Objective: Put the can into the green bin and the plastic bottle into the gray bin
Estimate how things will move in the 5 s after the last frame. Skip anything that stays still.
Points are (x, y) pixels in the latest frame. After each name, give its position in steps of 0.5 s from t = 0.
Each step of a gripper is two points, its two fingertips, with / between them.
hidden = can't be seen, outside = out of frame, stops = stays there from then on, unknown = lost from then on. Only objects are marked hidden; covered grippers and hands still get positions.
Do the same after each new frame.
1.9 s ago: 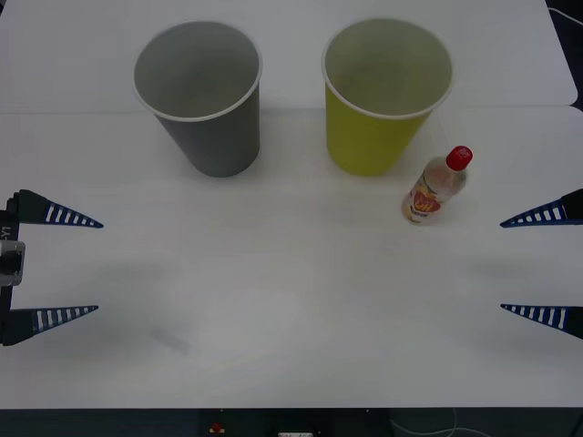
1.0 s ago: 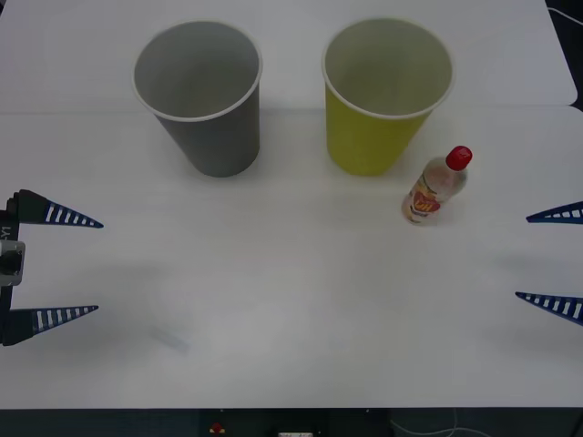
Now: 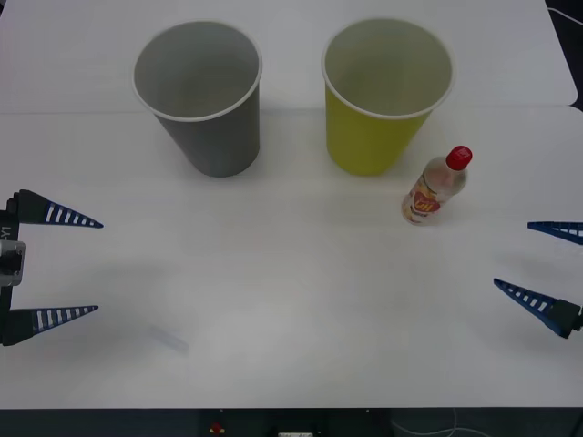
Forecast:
plastic bottle with red cap: (435, 188) (435, 188) (435, 188) (435, 188) (435, 188) (432, 190) (430, 189) (435, 196) (439, 192) (443, 187) (452, 173)
robot's right gripper: (491, 289)/(518, 236) (460, 270)/(491, 228) (434, 239)/(465, 205) (414, 222)/(446, 190) (397, 208)/(429, 178) (398, 203)/(418, 183) (403, 197)/(409, 191) (407, 208)/(412, 201) (410, 208)/(414, 200) (411, 214)/(415, 206) (424, 213)/(430, 205)

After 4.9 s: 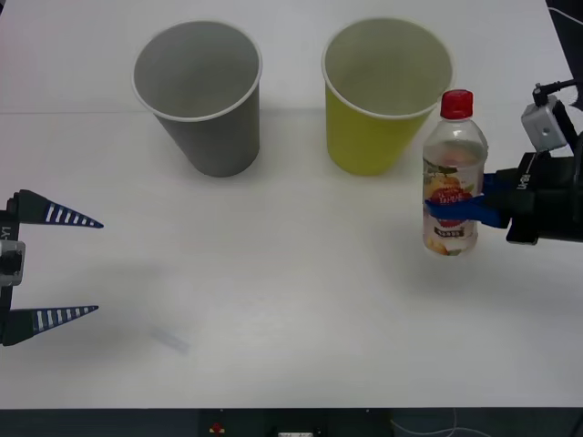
plastic bottle with red cap: (454, 177) (436, 145) (381, 70) (303, 49) (226, 28) (188, 28) (195, 58) (210, 88) (216, 100) (223, 112) (223, 112)
robot's right gripper: (424, 213)/(429, 205) (408, 191)/(414, 182) (355, 115)/(361, 106) (274, 53)/(282, 45) (194, 36)/(204, 29) (168, 49)/(177, 42) (151, 52)/(185, 24) (154, 41)/outside (212, 39)/outside (308, 106)/(336, 46) (407, 199)/(420, 125)

